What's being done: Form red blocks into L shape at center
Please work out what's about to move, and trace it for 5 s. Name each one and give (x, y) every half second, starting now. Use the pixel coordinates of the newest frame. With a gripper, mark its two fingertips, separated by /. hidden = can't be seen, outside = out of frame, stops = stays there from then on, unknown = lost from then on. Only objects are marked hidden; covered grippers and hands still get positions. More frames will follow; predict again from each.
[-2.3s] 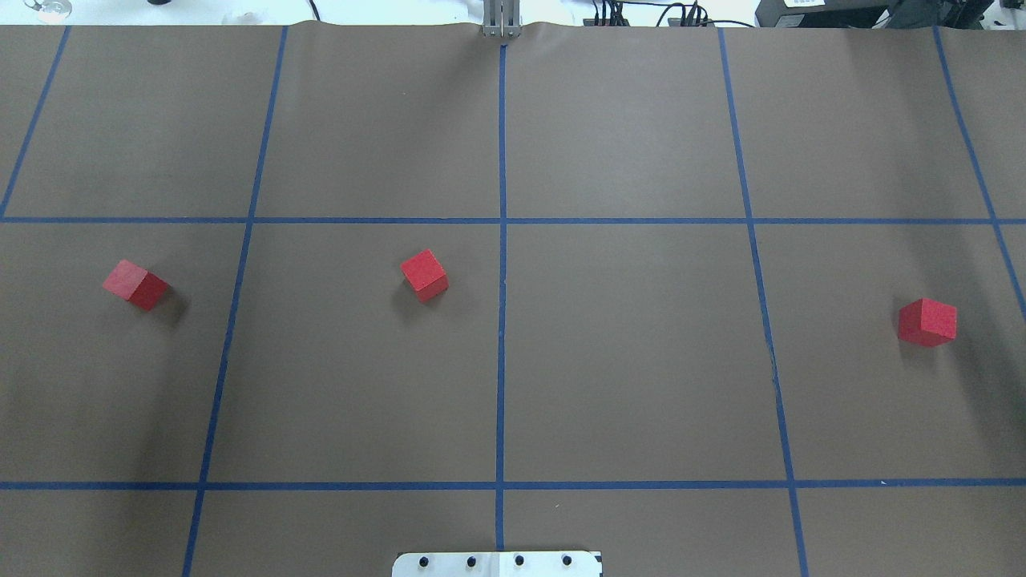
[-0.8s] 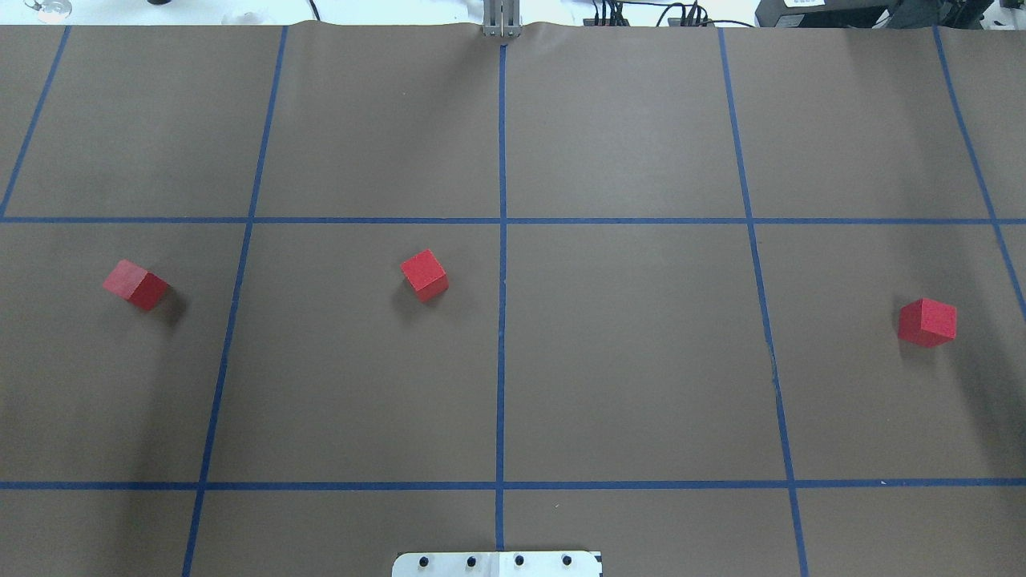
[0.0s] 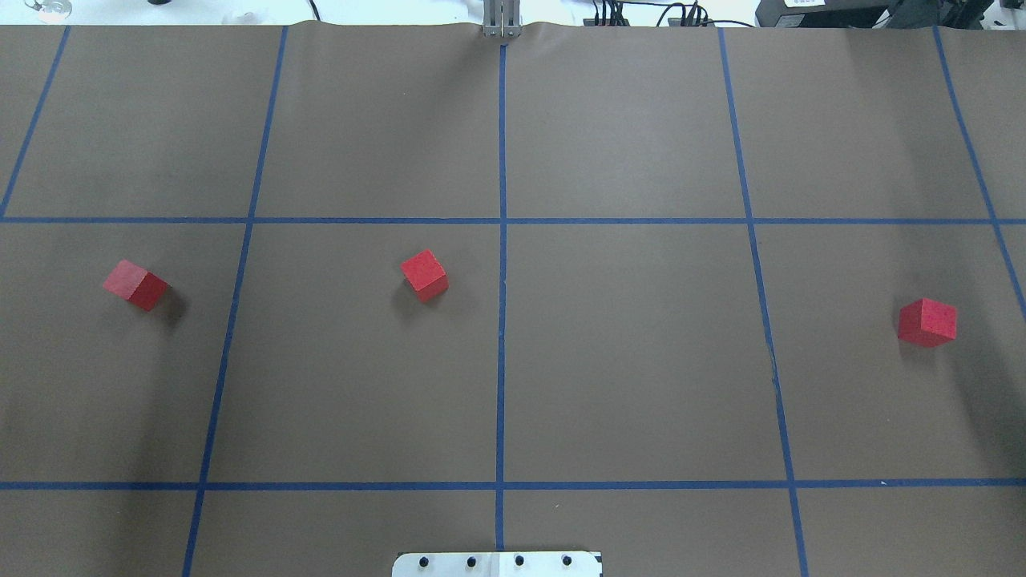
red block: (927, 322) (927, 322) (927, 322) (927, 322) (927, 322) (927, 323) (910, 311) (799, 281) (683, 269) (597, 275) (516, 281)
robot's right gripper: outside (957, 286)/(1017, 300) (920, 313)/(981, 330) (909, 319)/(971, 335) (901, 318)/(961, 333) (903, 320)/(959, 334) (904, 318)/(938, 326) (791, 268)/(823, 281) (631, 258)/(664, 272) (532, 264)/(566, 275) (498, 278)/(533, 287)

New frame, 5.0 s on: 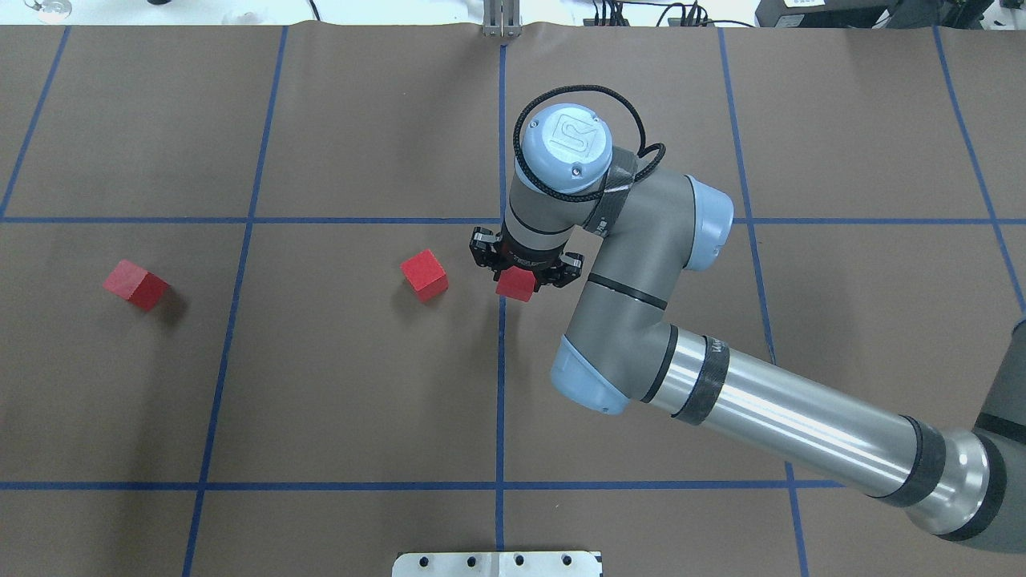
red block: (516, 280) (506, 294) (503, 303) stops
robot's left gripper: outside outside outside outside outside outside outside (54, 256)/(114, 229) (239, 274)/(302, 252) (361, 289)/(422, 267) (393, 293)/(447, 264)
robot's right gripper: (499, 278)/(533, 287) (487, 293)/(522, 298) (486, 307)/(520, 310) (485, 311)/(519, 314) (481, 311)/(516, 313) (469, 308)/(527, 310) (498, 281)/(561, 286) (659, 241)/(722, 251) (796, 217)/(858, 219) (822, 216)/(884, 216) (823, 217)/(885, 217)

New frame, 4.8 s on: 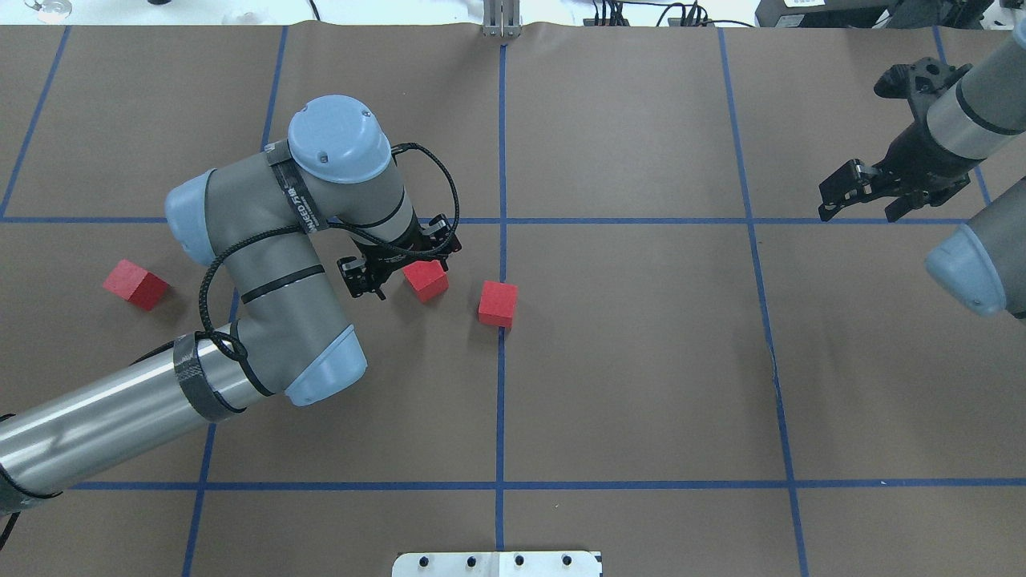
red block: (425, 274) (425, 274) (425, 274) (426, 275) (426, 275) (438, 266) (464, 234) (492, 219) (515, 222) (509, 238) (502, 252)
robot's left gripper: (386, 293)/(443, 267) (401, 292)/(451, 259) (399, 286)/(448, 254) (401, 289)/(449, 258) (400, 286)/(446, 257) (418, 276)/(446, 259) (451, 230)/(485, 221) (480, 212)/(514, 207) (499, 221)/(533, 218) (493, 238)/(527, 236) (487, 250)/(520, 249)

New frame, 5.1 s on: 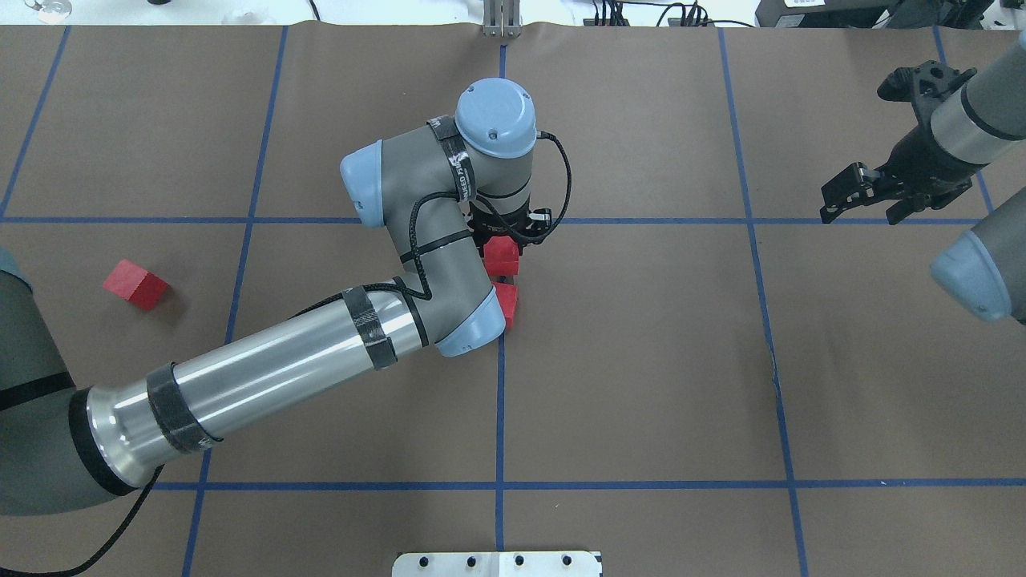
red block: (500, 255) (496, 261) (491, 271) (495, 281) stops
robot's left gripper: (486, 252)/(519, 251) (482, 258)/(515, 257) (476, 267)/(509, 266) (482, 277)/(516, 277) (486, 282)/(520, 282) (485, 283)/(518, 282) (482, 283)/(519, 282) (466, 274)/(525, 273) (330, 288)/(391, 289) (156, 258)/(218, 274) (85, 243)/(138, 272)

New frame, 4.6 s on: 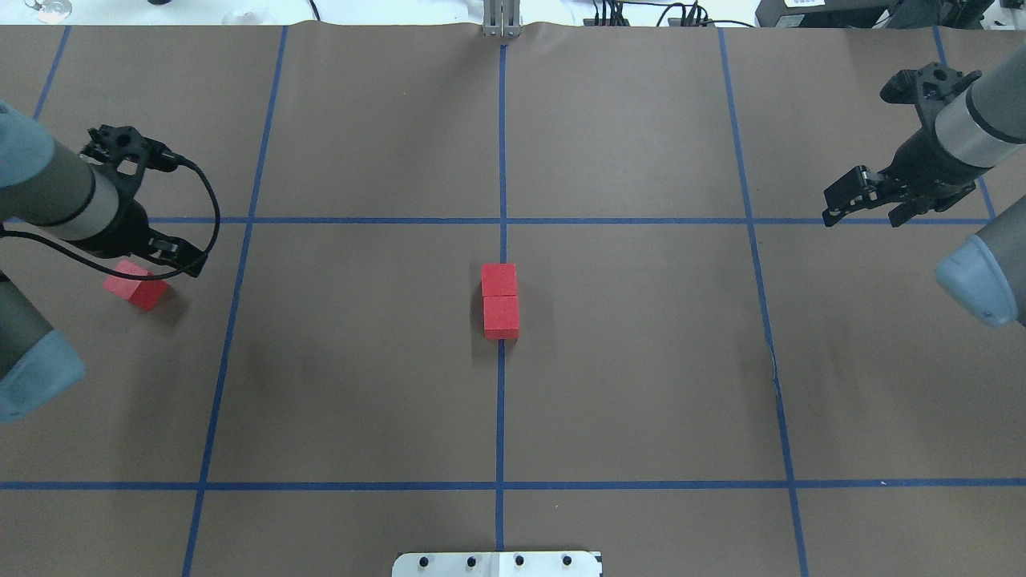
red block: (136, 285) (136, 285) (136, 285) (136, 285) (136, 285) (136, 285) (136, 285) (150, 276) (191, 258) (266, 259) (364, 266)
robot's left gripper: (141, 253)/(202, 272) (86, 245)/(138, 274) (102, 256)/(153, 278) (106, 257)/(155, 278) (106, 257)/(156, 279) (114, 260)/(163, 281) (130, 265)/(164, 280) (146, 259)/(174, 267) (169, 244)/(203, 237) (249, 262)/(279, 237) (348, 283)/(367, 253)

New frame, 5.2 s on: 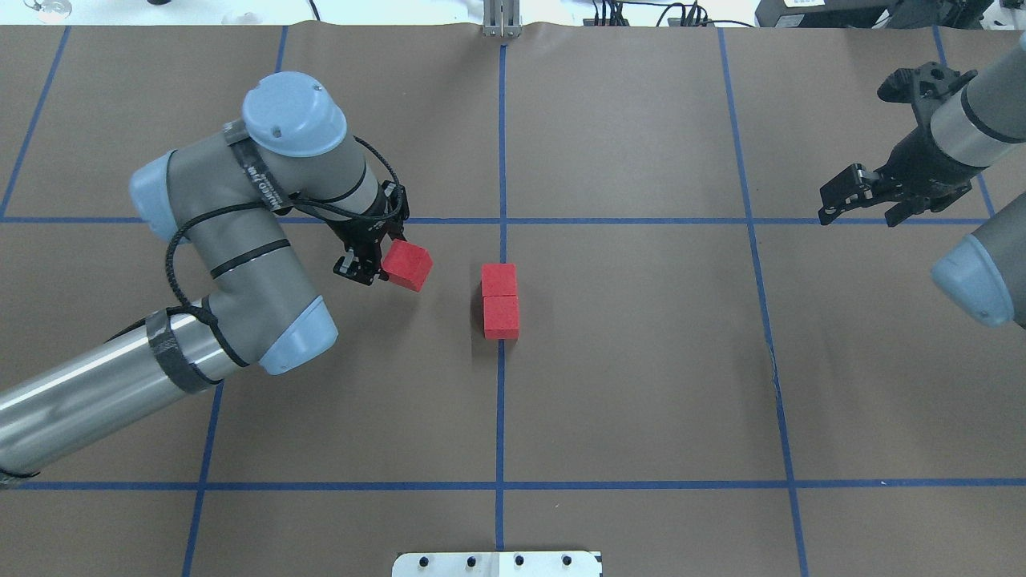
red block: (406, 264) (429, 262) (450, 268) (459, 275) (462, 278) (463, 282) stops
robot's left gripper: (386, 275)/(402, 246) (414, 275)/(420, 245) (433, 288)/(435, 257) (443, 294)/(444, 264) (446, 297)/(447, 266) (447, 301)/(449, 270) stops

